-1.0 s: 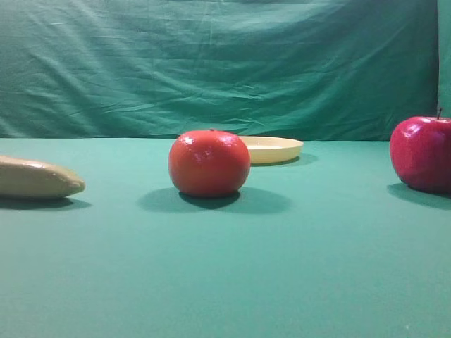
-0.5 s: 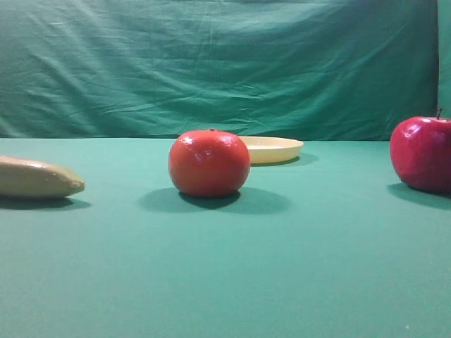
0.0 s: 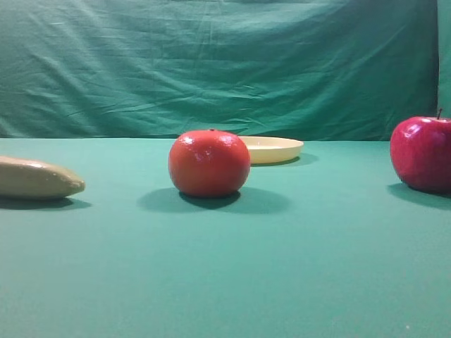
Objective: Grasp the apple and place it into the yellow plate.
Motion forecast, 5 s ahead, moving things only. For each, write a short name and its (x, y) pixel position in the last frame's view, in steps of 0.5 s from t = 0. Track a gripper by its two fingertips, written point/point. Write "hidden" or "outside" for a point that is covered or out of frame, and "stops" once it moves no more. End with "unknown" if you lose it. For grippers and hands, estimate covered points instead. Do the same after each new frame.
red apple: (431, 154) (431, 154) (431, 154) (431, 154) (431, 154) (431, 154) (431, 154) (431, 154) (412, 119) (338, 65) (255, 106)
black robot gripper: outside outside outside outside outside outside (384, 75)/(450, 73) (386, 146)/(450, 145) (377, 122)/(436, 115) (308, 67)/(369, 55) (230, 107)/(279, 97)

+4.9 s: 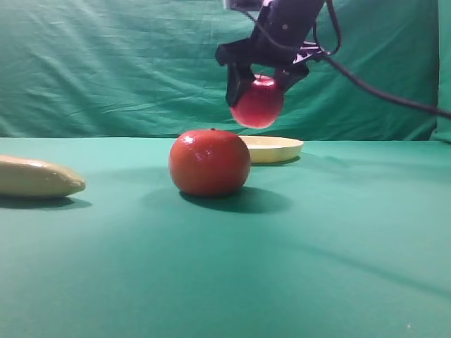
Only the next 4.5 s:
red apple: (256, 101) (247, 129) (244, 129) stops
black robot gripper: (232, 104)/(281, 93) (219, 124)/(270, 116) outside outside outside outside outside outside outside outside

